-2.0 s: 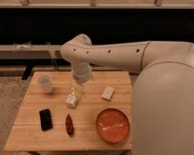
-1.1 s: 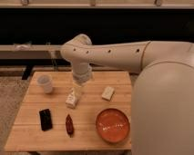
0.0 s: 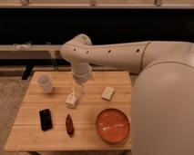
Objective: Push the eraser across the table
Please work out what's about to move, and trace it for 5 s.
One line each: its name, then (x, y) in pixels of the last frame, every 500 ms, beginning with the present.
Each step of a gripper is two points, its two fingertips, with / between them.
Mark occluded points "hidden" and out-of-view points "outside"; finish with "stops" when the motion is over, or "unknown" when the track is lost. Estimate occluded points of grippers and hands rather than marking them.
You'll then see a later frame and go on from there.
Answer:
robot's right gripper: (78, 98)/(91, 81) (78, 98)/(90, 81) (61, 109)/(72, 87) (42, 130)/(51, 104) (35, 146)/(41, 120) (34, 148)/(40, 122) (35, 148)/(41, 122) (35, 146)/(39, 134) (39, 143)/(39, 142) (44, 140)/(44, 138) (45, 134)/(46, 133)

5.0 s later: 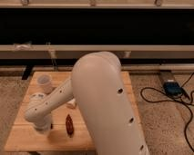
black eraser: (46, 120) (46, 120) (46, 120) (46, 120) (46, 120) hidden hidden (45, 118) (44, 114) (43, 110) (42, 109)
robot's right gripper: (45, 134)/(46, 133) (45, 126)/(46, 125) (45, 123)/(46, 122) (44, 126)/(44, 124) (42, 134)/(43, 132) (46, 136)/(46, 135) (48, 132)/(49, 130) (48, 127)/(48, 126) (48, 123)/(48, 122) (46, 118)/(47, 117) (46, 117)/(47, 116)

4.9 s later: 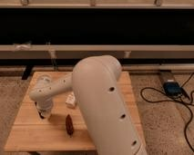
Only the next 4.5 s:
black eraser: (42, 109) (42, 109) (42, 109) (42, 109) (42, 109) (42, 109) (41, 108) (33, 105) (26, 102) (24, 101)
robot's right gripper: (46, 117)/(47, 116) (46, 117)/(46, 116) (46, 117)/(46, 116) (45, 122)/(48, 111) (47, 125)/(52, 107) (47, 123)/(50, 110) (47, 123)/(50, 109) (41, 119)/(44, 106) (32, 116)/(33, 102) (35, 116)/(36, 99)

